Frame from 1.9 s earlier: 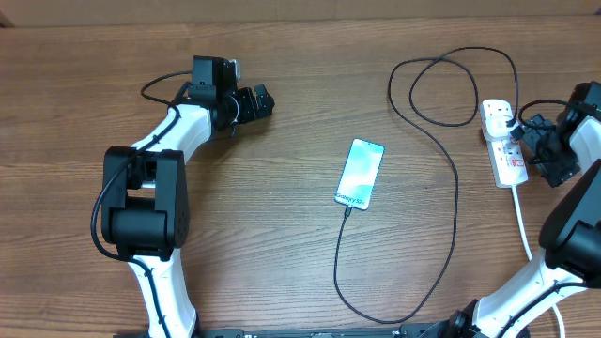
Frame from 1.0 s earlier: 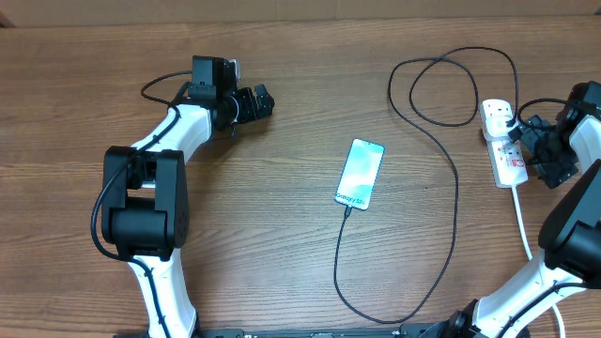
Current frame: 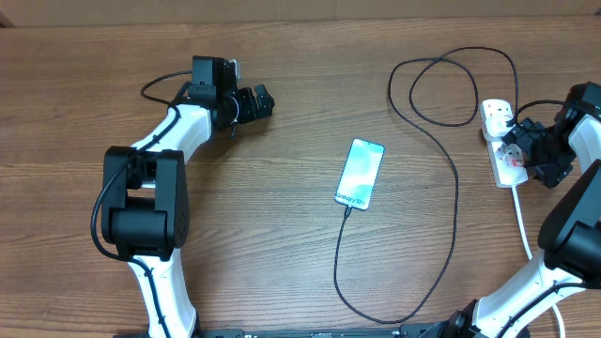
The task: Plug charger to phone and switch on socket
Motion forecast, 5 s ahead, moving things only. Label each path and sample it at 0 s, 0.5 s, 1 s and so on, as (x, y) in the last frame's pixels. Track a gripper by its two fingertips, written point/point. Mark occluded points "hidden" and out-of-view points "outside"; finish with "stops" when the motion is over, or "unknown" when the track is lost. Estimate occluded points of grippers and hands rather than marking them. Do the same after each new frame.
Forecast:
robot's right gripper: (506, 145)/(535, 175) (508, 145)/(538, 176) (508, 145)/(538, 176) (508, 145)/(538, 176) (508, 145)/(538, 176) (508, 145)/(538, 176) (508, 145)/(538, 176) (508, 145)/(538, 176) (508, 145)/(538, 176) (508, 145)/(539, 176) (548, 117)/(583, 152)

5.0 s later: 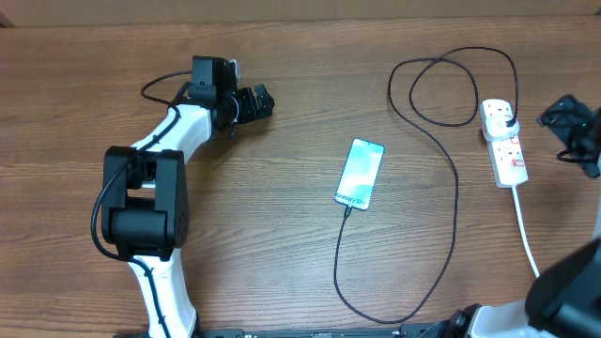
robot's right gripper: (548, 117)/(583, 152) (536, 100)/(575, 134) (509, 87)/(552, 116) (503, 85)/(547, 113) (501, 84)/(545, 112) (487, 82)/(532, 107) (487, 82)/(533, 107) (487, 82)/(533, 107) (488, 81)/(534, 107) (492, 80)/(538, 105) (493, 79)/(540, 105)

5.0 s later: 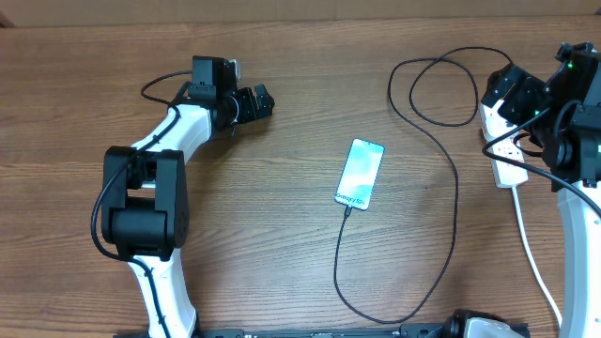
robot's left gripper: (238, 114)/(271, 103) (238, 114)/(271, 103) (238, 114)/(271, 102) (237, 113)/(270, 102) (237, 113)/(270, 102) (237, 113)/(270, 102) (237, 113)/(270, 102) (237, 113)/(270, 102) (239, 120)/(273, 109) (204, 80)/(251, 74) (202, 93)/(249, 97)
robot's right gripper: (493, 79)/(540, 105) (480, 81)/(530, 104) (437, 116)/(484, 123) (414, 183)/(455, 185) (416, 196)/(458, 197) (422, 192)/(466, 191) (429, 190)/(475, 186) stops

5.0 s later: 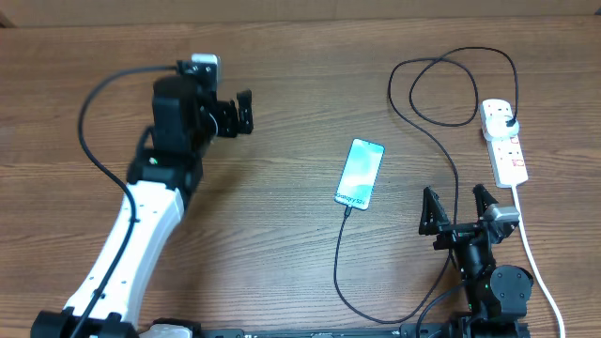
robot's left gripper: (202, 93)/(249, 97) (209, 143)/(251, 145) (196, 173)/(240, 172) (191, 202)/(232, 196) (181, 216)/(223, 206) (157, 203)/(205, 195) (148, 202)/(198, 195) stops

